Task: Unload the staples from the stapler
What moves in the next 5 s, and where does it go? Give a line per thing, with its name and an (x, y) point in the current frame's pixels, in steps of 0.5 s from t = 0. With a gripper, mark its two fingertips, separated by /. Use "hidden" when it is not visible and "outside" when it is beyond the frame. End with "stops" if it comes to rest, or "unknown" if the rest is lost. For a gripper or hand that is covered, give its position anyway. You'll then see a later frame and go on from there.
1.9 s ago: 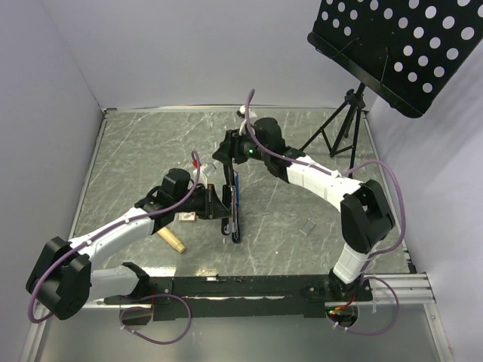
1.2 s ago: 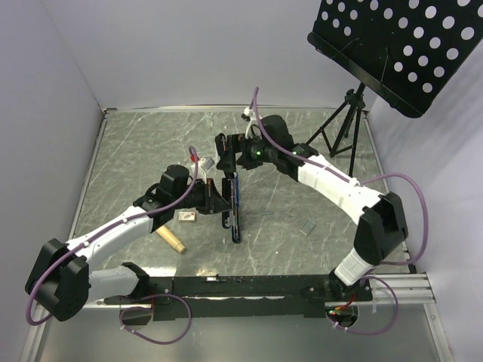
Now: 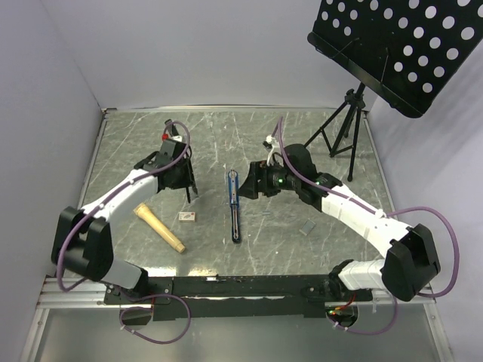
black stapler: (182, 161) (180, 162) (174, 165) (172, 167) (177, 169) (192, 174) (204, 169) (209, 170) (213, 172) (219, 176) (228, 184)
robot's left gripper: (189, 183)/(189, 183) (185, 186)/(186, 186) (176, 188)/(176, 188) (173, 189)/(173, 189) (177, 181)/(178, 181) (192, 181)/(192, 181) (205, 174)/(206, 174) (207, 175)/(207, 175) (214, 174)/(214, 174) (212, 184)/(212, 184) (218, 192)/(219, 192)
robot's right gripper: (238, 192)/(253, 188) (226, 176)/(239, 175) (211, 165)/(221, 167) (212, 166)/(221, 169) (216, 167)/(225, 169) (211, 179)/(221, 179) (212, 185)/(220, 185) (214, 186)/(218, 185) (223, 186)/(227, 185) (235, 177)/(239, 175) (244, 158)/(248, 158)

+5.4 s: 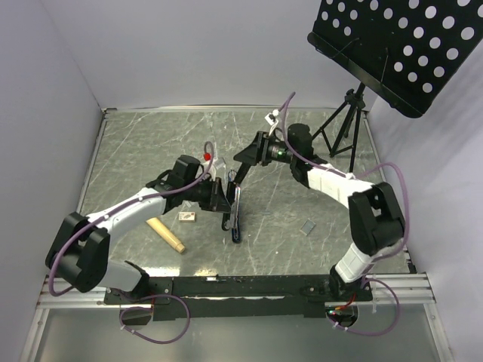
black stapler: (235, 189) (239, 191) (237, 182) (235, 174) (242, 169) (253, 163) (264, 161) (275, 166) (281, 169) stops
robot's left gripper: (232, 210)/(232, 210) (239, 212)/(239, 212) (238, 208)/(239, 208) (236, 200)/(236, 200) (237, 197)/(237, 197) (226, 195)/(238, 197) (225, 185)/(237, 194) (203, 177)/(223, 185) (199, 176)/(220, 184) (198, 176)/(219, 184) (192, 174)/(215, 182)
robot's right gripper: (234, 157)/(240, 157) (228, 159)/(235, 159) (231, 156)/(245, 158) (233, 166)/(246, 166) (233, 175)/(236, 175) (233, 172)/(237, 172) (265, 166)/(269, 165) (276, 165)/(280, 164) (279, 169)/(284, 168) (274, 166)/(289, 164) (292, 203)/(309, 207)

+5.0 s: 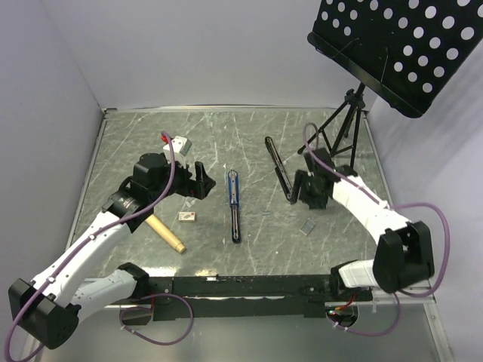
small grey staple tray: (307, 227) (307, 227) (307, 227) (305, 226) (299, 225) stops
robot's left gripper: (192, 174)/(215, 182) (192, 175)/(214, 182) (191, 175)/(214, 182) (191, 175)/(214, 182) (191, 175)/(214, 182) (184, 172)/(208, 177) (172, 172)/(198, 176) stops
robot's right gripper: (292, 203)/(309, 207) (297, 218)/(315, 227) (295, 220)/(313, 229) (292, 223)/(311, 228) (279, 217)/(297, 220) (268, 205)/(286, 206) (258, 209)/(273, 208) (258, 211)/(272, 211) (256, 215)/(271, 219) (254, 209)/(269, 216) (253, 203)/(268, 209)

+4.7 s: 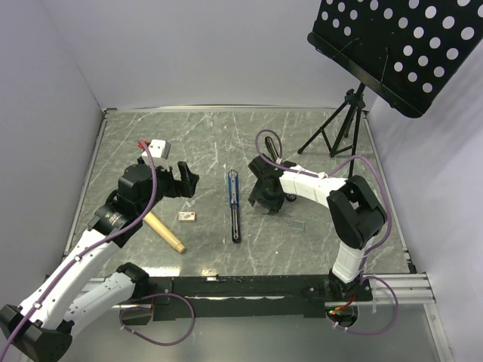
silver staple strip: (266, 213) (266, 213) (266, 213) (266, 213) (266, 213) (266, 213) (266, 213) (267, 214) (268, 215) (275, 218) (284, 218)
robot's right gripper: (254, 206)/(268, 213) (254, 203)/(268, 209) (258, 202)/(270, 210) (261, 203)/(270, 211) (261, 204)/(268, 213) (263, 210)/(270, 218) (264, 211)/(270, 219) (265, 213)/(270, 219) (268, 215)/(270, 218) (276, 219)/(278, 221) (280, 211)/(282, 212)

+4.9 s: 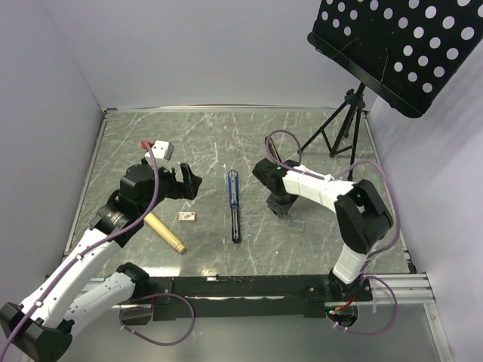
silver staple strip: (281, 216) (291, 222) (296, 225) stops
robot's left gripper: (176, 173)/(201, 178) (176, 174)/(201, 178) (177, 174)/(201, 179) (177, 174)/(202, 179) (177, 174)/(202, 179) (177, 174)/(202, 179) (177, 174)/(202, 179) (177, 174)/(202, 179) (174, 176)/(199, 176) (165, 199)/(181, 188) (175, 200)/(187, 189)
robot's right gripper: (278, 214)/(281, 215) (291, 222)/(293, 223) (295, 222)/(297, 222) (295, 222)/(297, 222) (295, 223)/(298, 223) (296, 223)/(298, 223) (295, 224)/(299, 224) (295, 223)/(299, 224) (295, 217)/(299, 218) (285, 202)/(289, 202) (283, 201)/(287, 201)

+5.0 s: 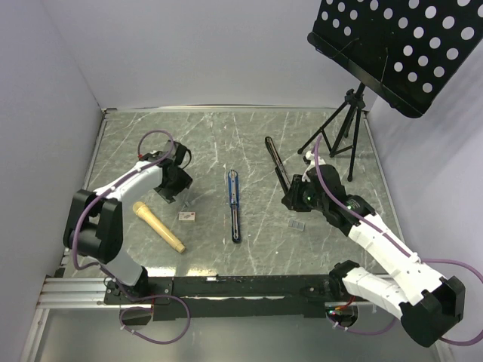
silver staple strip: (189, 204) (189, 204) (189, 204) (189, 204) (189, 204) (190, 204) (211, 191) (227, 184) (230, 184) stops
robot's left gripper: (175, 199)/(186, 188) (180, 206)/(190, 196) (180, 208)/(188, 199) (182, 206)/(187, 201) (184, 205)/(187, 202) (187, 204)/(189, 202) (207, 187)/(209, 186) (225, 183)/(227, 182) (231, 184)/(232, 183) stops
robot's right gripper: (283, 200)/(287, 200) (284, 201)/(288, 201) (284, 202)/(288, 202) (284, 202)/(289, 202) (284, 203)/(288, 202) (276, 202)/(281, 202) (251, 196)/(259, 195) (240, 191)/(244, 189) (237, 191)/(240, 189) (233, 193)/(234, 191) (232, 192)/(233, 190)

